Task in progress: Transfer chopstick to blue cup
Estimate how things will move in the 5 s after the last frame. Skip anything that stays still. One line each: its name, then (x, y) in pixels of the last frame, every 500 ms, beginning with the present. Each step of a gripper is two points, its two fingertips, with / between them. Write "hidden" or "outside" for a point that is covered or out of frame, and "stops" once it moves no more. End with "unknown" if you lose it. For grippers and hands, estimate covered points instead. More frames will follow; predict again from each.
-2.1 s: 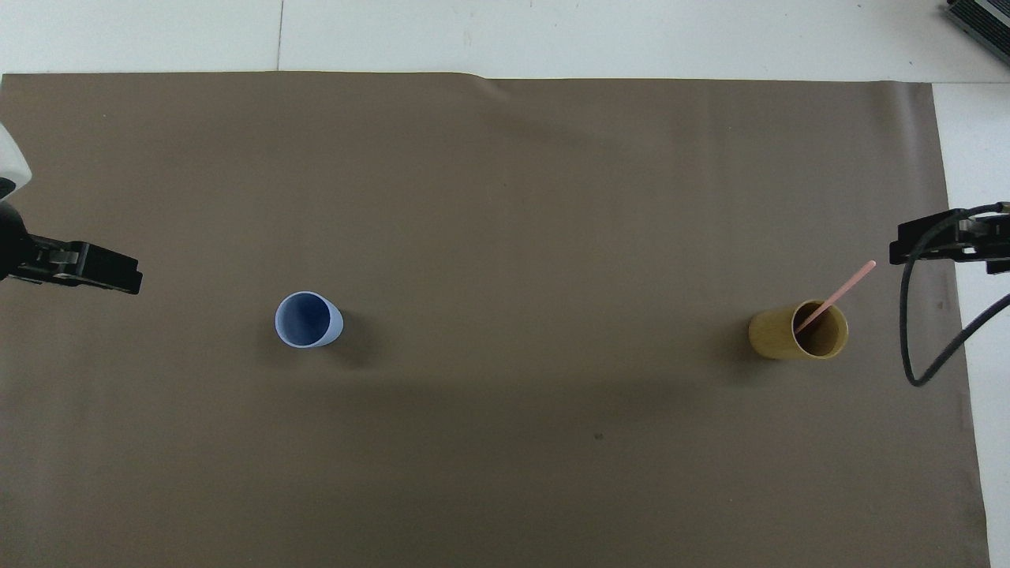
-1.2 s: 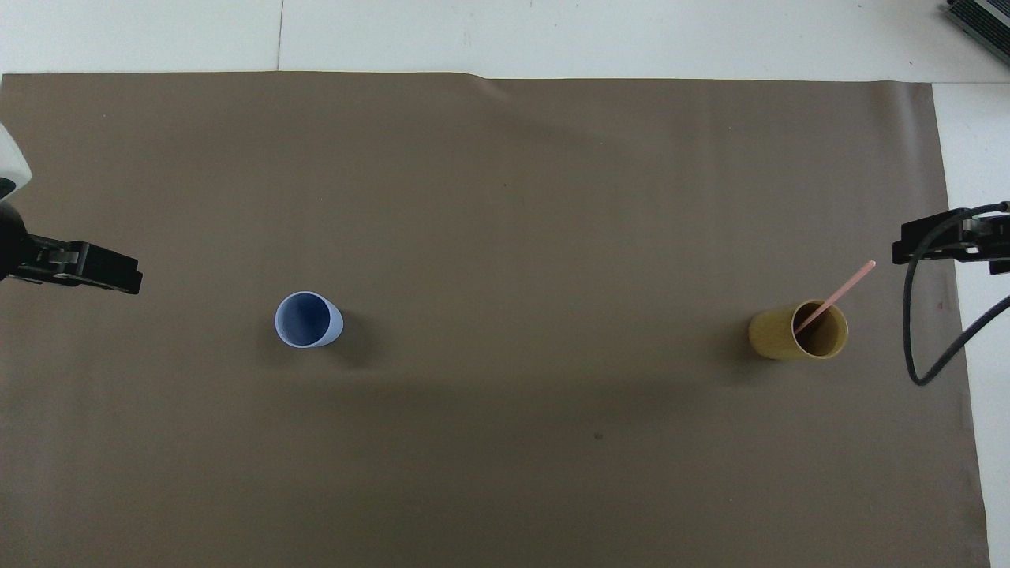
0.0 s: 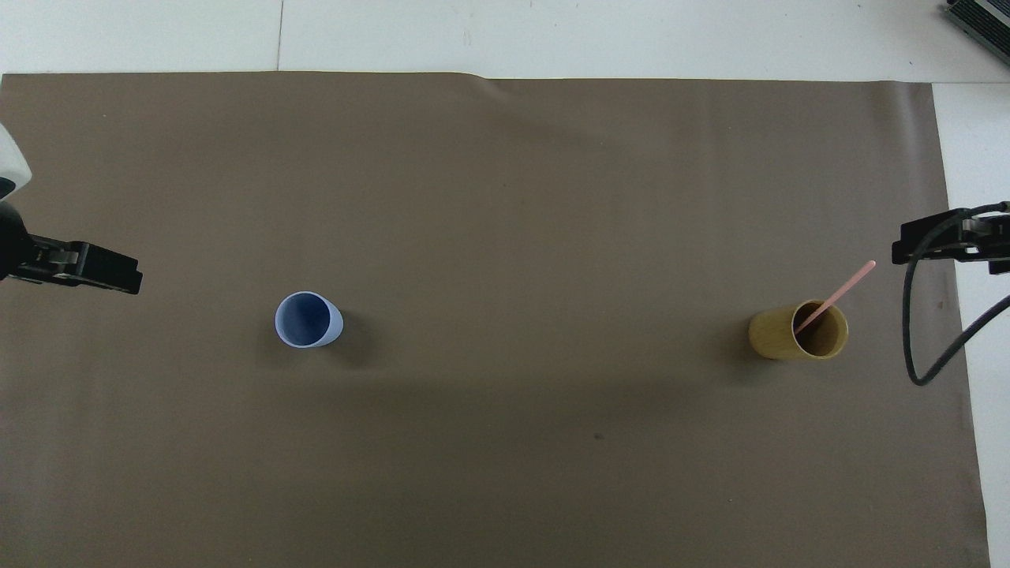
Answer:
robot's left gripper: (130, 281)/(38, 272) (130, 281)/(38, 272) (130, 281)/(38, 272) (130, 281)/(38, 272) (130, 281)/(38, 272) (130, 281)/(38, 272) (130, 281)/(38, 272) (133, 278)/(42, 269) (198, 284)/(124, 276) (265, 290)/(201, 291) (299, 310)/(239, 310)
robot's right gripper: (992, 261)/(900, 252) (992, 261)/(900, 252) (992, 261)/(900, 252) (993, 261)/(902, 252) (993, 246)/(905, 234) (947, 243)/(868, 232) (915, 251)/(842, 246) (905, 268)/(840, 268) (896, 267)/(839, 266) (874, 252)/(846, 252) (860, 257)/(847, 257)

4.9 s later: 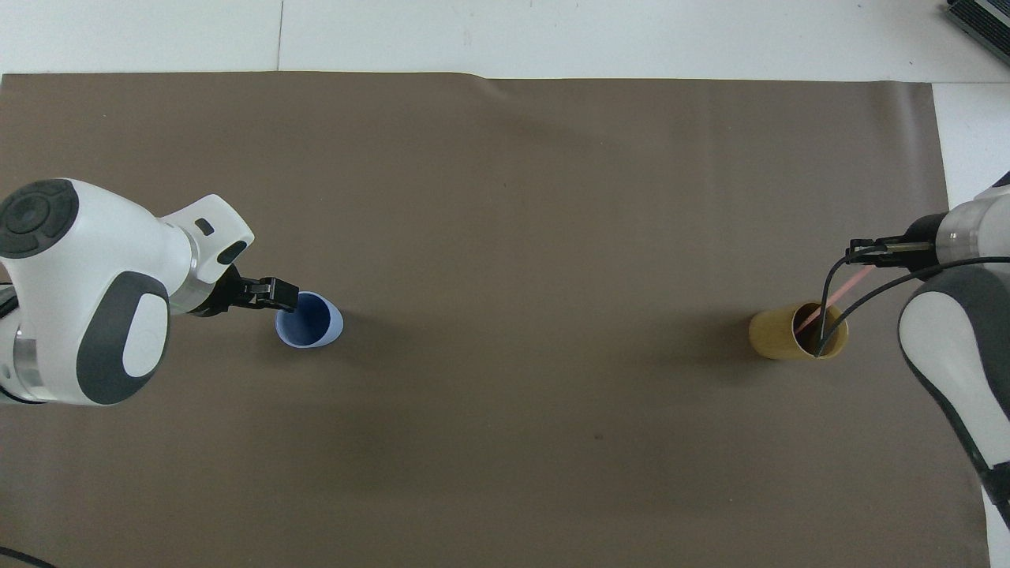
blue cup: (309, 320) (309, 320) (309, 322) (387, 306) (508, 349) (517, 348) stops
pink chopstick: (830, 301) (830, 301) (832, 303) (843, 297) (882, 282) (847, 265) (765, 262) (725, 267) (676, 289) (615, 313) (571, 314)
robot's left gripper: (289, 303)/(228, 303) (301, 321)/(256, 320) (285, 318)/(282, 318) (360, 301)/(357, 301) (480, 338)/(477, 338) (493, 341)/(490, 341) (498, 343)/(490, 341) (513, 331)/(459, 321) (381, 265)/(311, 264) (241, 258)/(167, 253) (186, 266)/(101, 258)
robot's right gripper: (862, 255)/(849, 255) (858, 265)/(844, 265) (854, 267)/(848, 267) (866, 259)/(860, 259) (930, 228)/(923, 228) (916, 213)/(908, 212) (822, 224)/(816, 219) (796, 233)/(791, 227) (737, 253)/(732, 247) (662, 287)/(656, 282) (609, 290)/(603, 286)

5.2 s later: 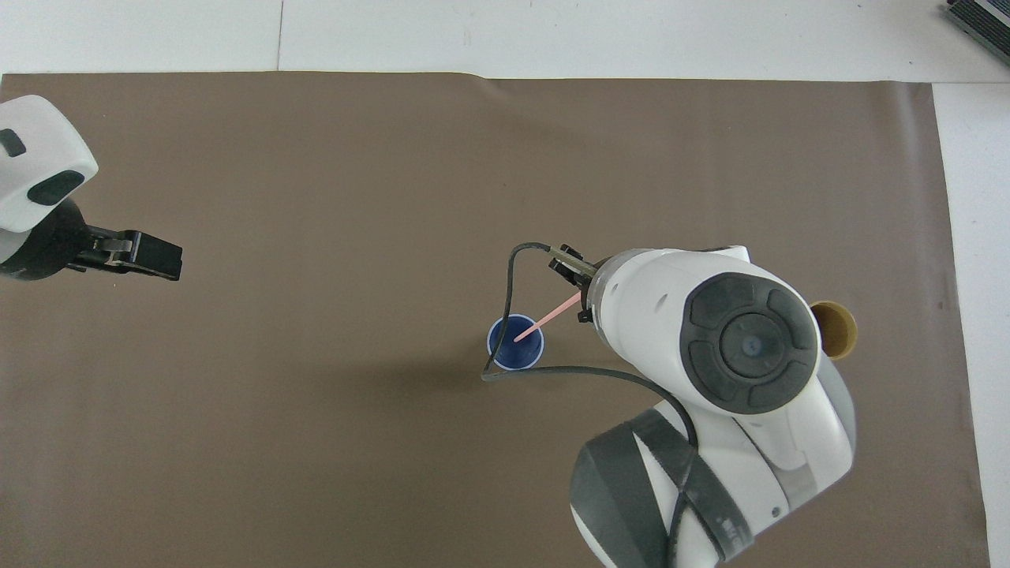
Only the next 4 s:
robot's left gripper: (170, 268)/(82, 260) (128, 278)/(35, 272) (129, 288)/(40, 282) (130, 290)/(41, 284) (117, 289)/(28, 284) stops
robot's right gripper: (592, 284)/(587, 280) (583, 283)/(578, 280) (589, 293)/(565, 279) (616, 270)/(578, 245) (744, 265)/(676, 230) (906, 262)/(821, 243) (932, 248)/(840, 235) (934, 250)/(846, 243) (933, 261)/(845, 257)

